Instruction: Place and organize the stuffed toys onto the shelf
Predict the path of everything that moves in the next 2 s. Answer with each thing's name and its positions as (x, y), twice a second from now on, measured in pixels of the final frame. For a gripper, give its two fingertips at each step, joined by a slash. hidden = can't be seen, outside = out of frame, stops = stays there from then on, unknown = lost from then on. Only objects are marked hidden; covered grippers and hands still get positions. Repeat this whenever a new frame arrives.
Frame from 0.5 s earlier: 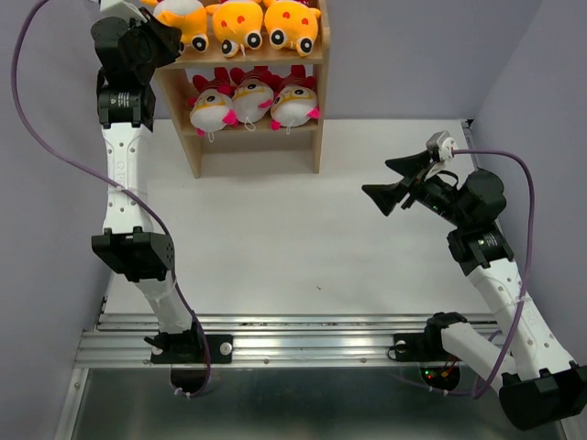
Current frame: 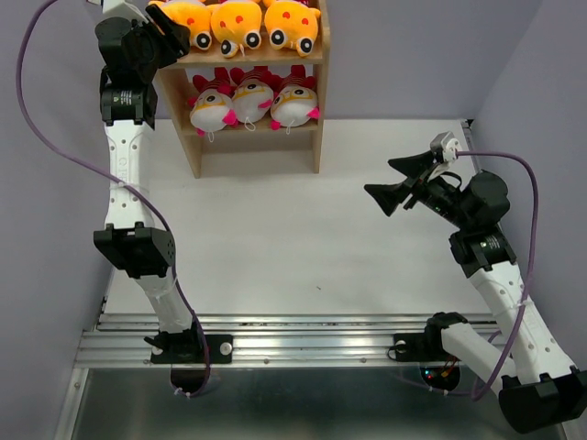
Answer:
robot's left gripper: (167, 37)/(187, 28) (157, 30)/(185, 17) (135, 94)/(171, 83) (158, 203)/(190, 192) (161, 212)/(191, 200)
robot's right gripper: (366, 181)/(390, 159) (367, 182)/(390, 161) (383, 153)/(414, 147) (404, 152)/(439, 156) (418, 173)/(454, 178)

